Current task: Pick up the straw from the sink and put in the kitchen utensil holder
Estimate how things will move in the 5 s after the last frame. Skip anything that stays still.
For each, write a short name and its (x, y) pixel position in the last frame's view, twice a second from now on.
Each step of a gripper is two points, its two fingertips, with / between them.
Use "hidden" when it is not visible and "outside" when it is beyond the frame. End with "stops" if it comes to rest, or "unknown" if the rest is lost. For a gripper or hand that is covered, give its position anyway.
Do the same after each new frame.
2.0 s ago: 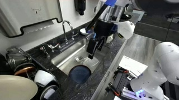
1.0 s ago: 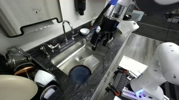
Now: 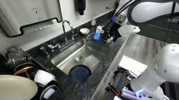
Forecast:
gripper: (113, 41)/(104, 43) (112, 39)/(103, 41) (105, 38)/(98, 42) (98, 38)/(94, 43) (93, 39)/(91, 46) (93, 39)/(91, 46) (93, 39)/(92, 45) (89, 41)/(89, 47) (81, 48)/(83, 54) (80, 52)/(83, 58) (79, 55)/(82, 60)

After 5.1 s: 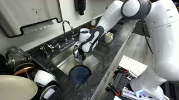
gripper: (80, 55)/(83, 60) (80, 55)/(83, 60) (79, 57)/(82, 61) (80, 57)/(83, 62) (80, 58)/(81, 60) (81, 59)/(81, 60) (81, 59)/(81, 60) (82, 58)/(83, 61) (83, 60)/(83, 61) (83, 59)/(84, 60) (85, 57)/(86, 57)

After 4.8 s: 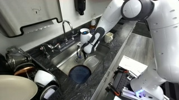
clear plastic straw: (88, 58) (90, 54) (91, 50) (88, 51) (83, 49) (82, 49) (82, 49) (78, 46) (69, 38) (64, 29) (64, 25)
gripper: (85, 58)/(85, 58) (87, 55)/(87, 55) (87, 50)/(88, 51) (84, 51)/(84, 52) (80, 48)/(80, 49) (80, 49)/(80, 49) (80, 49)/(80, 50) (76, 47)/(77, 48) (69, 43)/(70, 45) (63, 25)/(64, 26) (63, 23)/(64, 24)

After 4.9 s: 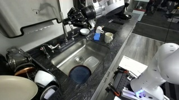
clear plastic straw: (64, 25) (64, 24) (65, 24) (63, 25) (52, 36) (43, 40) (42, 49) (41, 58) (35, 67) (27, 76) (31, 81)
gripper: (63, 23)/(64, 24) (63, 23)/(64, 24) (65, 23)/(66, 24) (62, 22)/(63, 23) (50, 33)/(51, 34) (41, 37)/(42, 38) (37, 45)/(39, 46) (38, 53)/(39, 54) (36, 63)/(37, 64) (25, 73)/(26, 75) (21, 85)/(22, 87)

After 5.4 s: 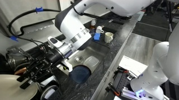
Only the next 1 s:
gripper: (21, 81)/(24, 88) (23, 72)/(29, 85) (24, 67)/(27, 81)

